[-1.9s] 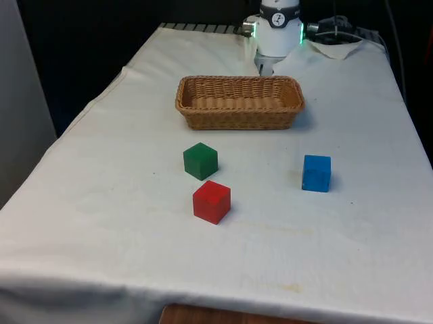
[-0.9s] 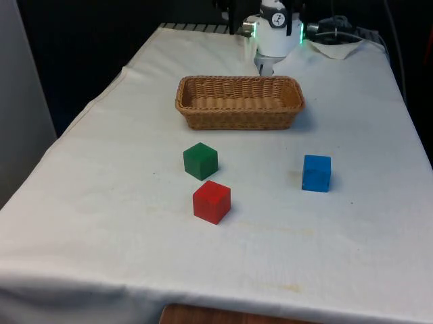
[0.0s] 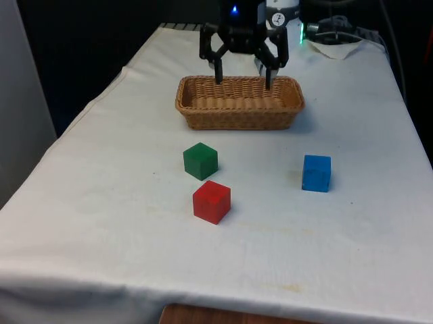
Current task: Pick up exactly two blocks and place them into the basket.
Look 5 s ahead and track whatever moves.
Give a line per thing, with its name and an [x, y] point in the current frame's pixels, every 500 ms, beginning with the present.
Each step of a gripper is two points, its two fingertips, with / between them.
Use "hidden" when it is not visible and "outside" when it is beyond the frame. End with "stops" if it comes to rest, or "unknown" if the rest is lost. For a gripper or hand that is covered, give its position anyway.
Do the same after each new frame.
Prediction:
green block: [201, 161] [201, 161] [201, 161] [201, 161] [201, 161] [200, 161] [198, 160] [198, 134] [197, 109] [198, 92] [202, 91]
robot gripper: [219, 83]/[268, 88] [213, 105]/[259, 115] [203, 123]/[245, 134] [189, 142]/[228, 155] [184, 152]/[221, 165] [187, 156]/[214, 169] [188, 156]/[210, 169] [187, 128]/[211, 142] [187, 103]/[211, 116] [187, 87]/[211, 98] [192, 86]/[215, 97]

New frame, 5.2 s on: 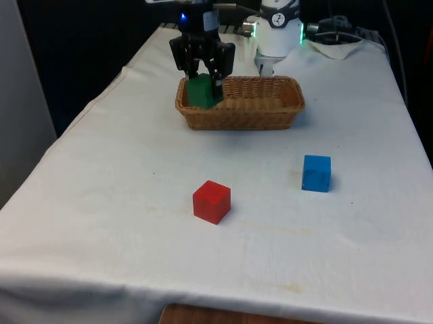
green block: [204, 91] [203, 90] [194, 88] [187, 87] [189, 92] [195, 94] [199, 92] [201, 91] [202, 88] [203, 85] [203, 82]
robot gripper: [194, 86]/[217, 97] [192, 85]/[216, 95] [183, 83]/[207, 93] [177, 83]/[200, 92] [178, 90]/[202, 98] [184, 91]/[208, 98] [189, 90]/[213, 97] [191, 89]/[215, 96] [191, 87]/[216, 93] [192, 84]/[216, 89] [192, 82]/[216, 87]

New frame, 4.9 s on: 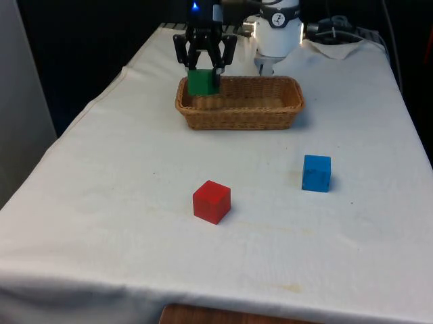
green block: [203, 82] [201, 83] [203, 84] [212, 87] [218, 90] [220, 96] stops
robot gripper: [192, 82]/[216, 86] [190, 82]/[215, 88] [192, 82]/[216, 88] [200, 86]/[224, 92] [207, 89]/[230, 94] [203, 87]/[237, 92] [201, 87]/[238, 91] [200, 86]/[238, 89] [201, 85]/[242, 87] [202, 84]/[245, 84] [210, 85]/[256, 85]

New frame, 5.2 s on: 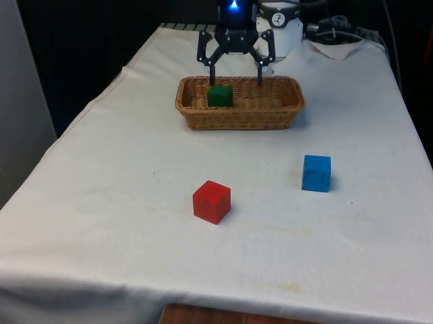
blue block: [317, 173] [317, 173] [317, 173] [317, 173] [317, 173] [317, 173] [317, 173] [317, 173] [318, 173] [320, 171] [322, 156]
robot gripper: [212, 85]/[260, 85] [232, 91]/[282, 92] [257, 101]/[309, 100] [276, 111]/[329, 108] [301, 127]/[356, 124] [308, 144]/[362, 141] [298, 157]/[350, 155] [295, 173]/[346, 171] [298, 184]/[342, 183] [304, 186]/[335, 185] [306, 171]/[337, 170]

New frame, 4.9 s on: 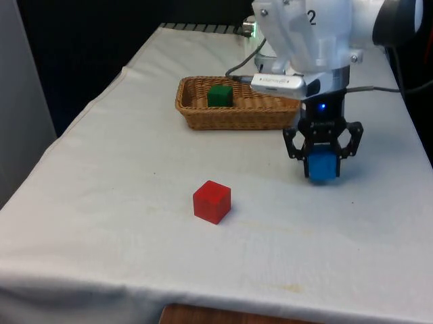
blue block: [322, 162] [320, 131] [317, 101] [309, 84] [299, 78] [289, 78] [277, 80] [268, 84] [262, 91] [255, 97] [255, 97]
robot gripper: [306, 177]/[338, 176] [305, 147]/[336, 144] [304, 117]/[334, 113] [296, 100]/[325, 95] [286, 94]/[315, 90] [276, 93]/[304, 90] [264, 93]/[290, 92] [254, 95]/[282, 94] [246, 98]/[280, 97] [238, 101]/[277, 99] [239, 98]/[278, 97]

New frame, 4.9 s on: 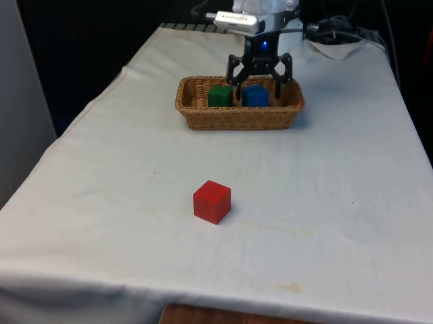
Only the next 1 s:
robot gripper: [238, 99]/[277, 98] [242, 94]/[281, 92] [245, 90]/[286, 88]

